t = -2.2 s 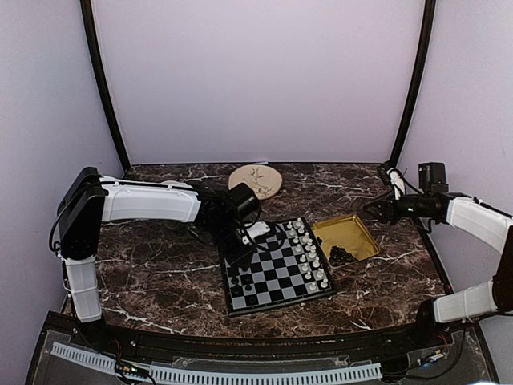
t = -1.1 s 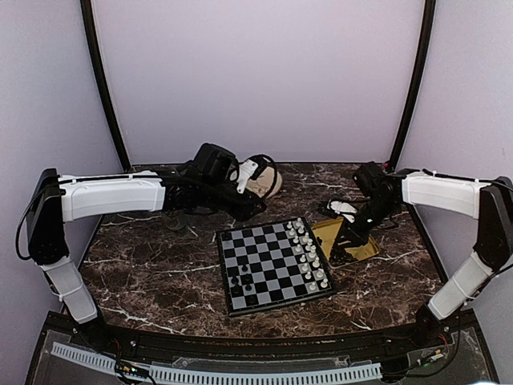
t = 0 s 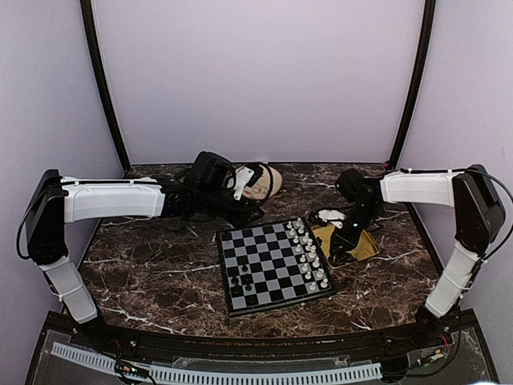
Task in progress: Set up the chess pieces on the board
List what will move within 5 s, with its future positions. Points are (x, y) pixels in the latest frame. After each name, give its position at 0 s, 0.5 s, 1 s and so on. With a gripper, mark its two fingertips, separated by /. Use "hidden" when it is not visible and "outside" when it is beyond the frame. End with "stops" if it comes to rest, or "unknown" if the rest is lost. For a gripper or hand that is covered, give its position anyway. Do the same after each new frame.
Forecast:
black chess rook: (334, 253) (334, 253) (333, 248) (327, 241) (300, 237) (272, 276) (270, 282) stops
robot's left gripper: (256, 211)/(263, 215) (255, 212)/(262, 217) (255, 214)/(262, 218) (251, 215)/(258, 220) (224, 214)/(232, 217) (205, 209)/(214, 211) (204, 211)/(213, 214) (226, 219)/(234, 223) (259, 260)/(264, 266) (269, 268)/(273, 276) (268, 275)/(271, 281)
robot's right gripper: (332, 253)/(334, 246) (330, 257)/(332, 253) (330, 253)/(331, 251) (331, 235)/(332, 233) (294, 235)/(294, 232) (271, 278)/(270, 275) (270, 283)/(269, 275) (304, 237)/(305, 229) (357, 219)/(363, 213) (361, 211)/(367, 206) (361, 212)/(367, 207)

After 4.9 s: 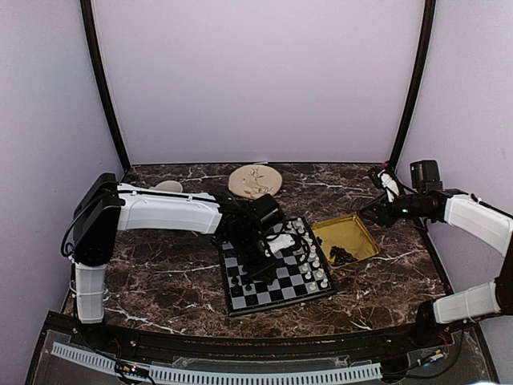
black chess rook: (270, 283) (269, 280) (247, 288) (238, 295) (238, 297) stops
robot's left gripper: (268, 274)/(271, 281) (268, 275)/(269, 278) (248, 276)/(250, 279) (239, 292)/(240, 295) (238, 295)/(239, 298) (238, 297)/(239, 299) (239, 296)/(241, 301) (236, 295)/(238, 303) (260, 259)/(263, 267) (270, 238)/(275, 245) (265, 240)/(271, 247)
robot's right gripper: (361, 212)/(367, 207) (360, 213)/(366, 207) (360, 214)/(366, 209) (359, 215)/(365, 209) (359, 215)/(365, 210) (359, 216)/(365, 211) (359, 216)/(365, 211) (359, 216)/(365, 211) (357, 213)/(362, 208) (334, 243)/(336, 239) (329, 250)/(331, 246)

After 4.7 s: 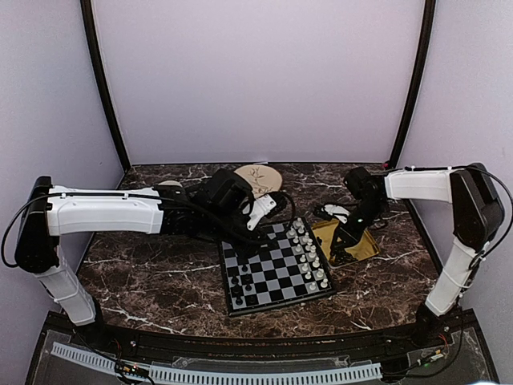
black chess pawn: (333, 256) (333, 256) (332, 255) (330, 248) (322, 230) (289, 229) (253, 243) (243, 253) (242, 258) stops
robot's left gripper: (266, 240)/(272, 247) (265, 240)/(271, 247) (266, 239)/(272, 247) (267, 240)/(273, 248) (261, 242)/(267, 249) (216, 222)/(224, 226) (198, 214)/(207, 218) (192, 212)/(202, 215) (193, 212)/(202, 215) stops
robot's right gripper: (332, 248)/(335, 245) (330, 250)/(332, 246) (333, 250)/(335, 245) (334, 249)/(335, 247) (328, 230)/(329, 228) (289, 221)/(289, 219) (252, 243)/(252, 241) (242, 257)/(242, 255) stops

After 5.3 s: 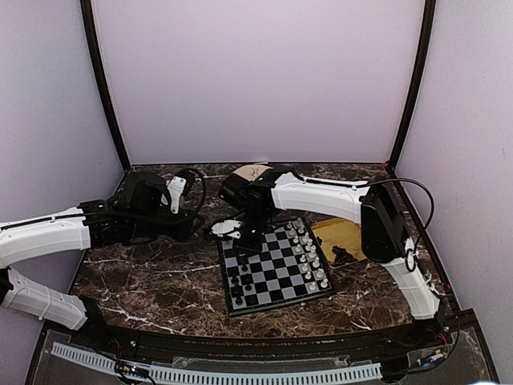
tall black chess piece: (339, 251) (339, 251) (339, 251) (339, 251) (339, 251) (339, 251) (338, 242) (337, 229) (326, 228) (328, 233) (330, 237)
robot's left gripper: (194, 217)/(203, 220) (220, 223)/(227, 227) (252, 230)/(258, 235) (272, 229)/(278, 236) (272, 232)/(278, 239) (272, 231)/(278, 238) (278, 227)/(284, 235) (290, 211)/(297, 214) (309, 229)/(314, 228) (317, 229)/(322, 229) (316, 232)/(320, 232)
robot's right gripper: (240, 260)/(241, 253) (307, 216)/(309, 211) (353, 234)/(357, 230) (353, 238)/(356, 235) (347, 253)/(350, 249) (346, 256)/(349, 251) (348, 251)/(349, 249) (344, 234)/(345, 233) (332, 236)/(332, 235) stops

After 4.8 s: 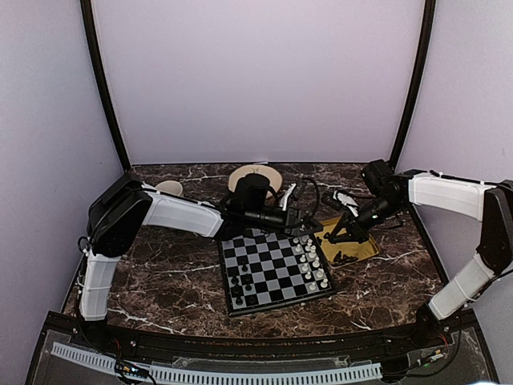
tall black chess piece: (329, 237) (330, 236) (326, 233) (326, 234) (326, 234) (326, 234) (330, 210) (317, 199) (304, 198) (303, 194) (301, 191)
robot's left gripper: (317, 230)/(321, 229) (312, 232)/(317, 233) (318, 229)/(322, 231) (319, 231)/(322, 233) (319, 231)/(323, 233) (320, 232)/(322, 233) (303, 223)/(305, 223) (295, 198)/(297, 197) (295, 195)/(297, 194) (296, 197)/(298, 196) (293, 200)/(298, 199)
robot's right gripper: (330, 240)/(331, 239) (332, 238)/(332, 237) (326, 236)/(326, 235) (326, 237)/(326, 235) (325, 237)/(325, 236) (325, 237)/(325, 236) (332, 217)/(333, 214) (313, 202)/(313, 208) (306, 198)/(304, 204) (306, 197)/(305, 200) (305, 195)/(305, 196)

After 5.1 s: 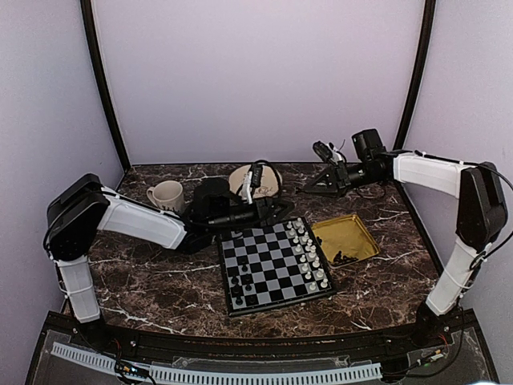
tall black chess piece: (301, 190) (283, 229) (270, 260) (271, 265) (271, 265) (271, 265) (269, 262) (265, 258) (260, 254) (236, 247) (228, 245)
robot's left gripper: (286, 205)/(292, 204) (223, 196)/(233, 197) (202, 210)/(212, 210) (201, 214)/(212, 216) (243, 224)/(251, 230) (265, 253)/(271, 262) (269, 258)/(274, 265) (273, 260)/(275, 262) (261, 249)/(262, 251) (230, 240)/(231, 242) (228, 242)/(230, 243)
robot's right gripper: (305, 190)/(305, 191) (286, 213)/(287, 211) (271, 261)/(272, 259) (269, 264)/(270, 254) (320, 220)/(323, 212) (347, 216)/(351, 211) (347, 216)/(351, 210) (346, 217)/(350, 211) (346, 219)/(349, 213) (345, 220)/(349, 215) (345, 222)/(348, 217)

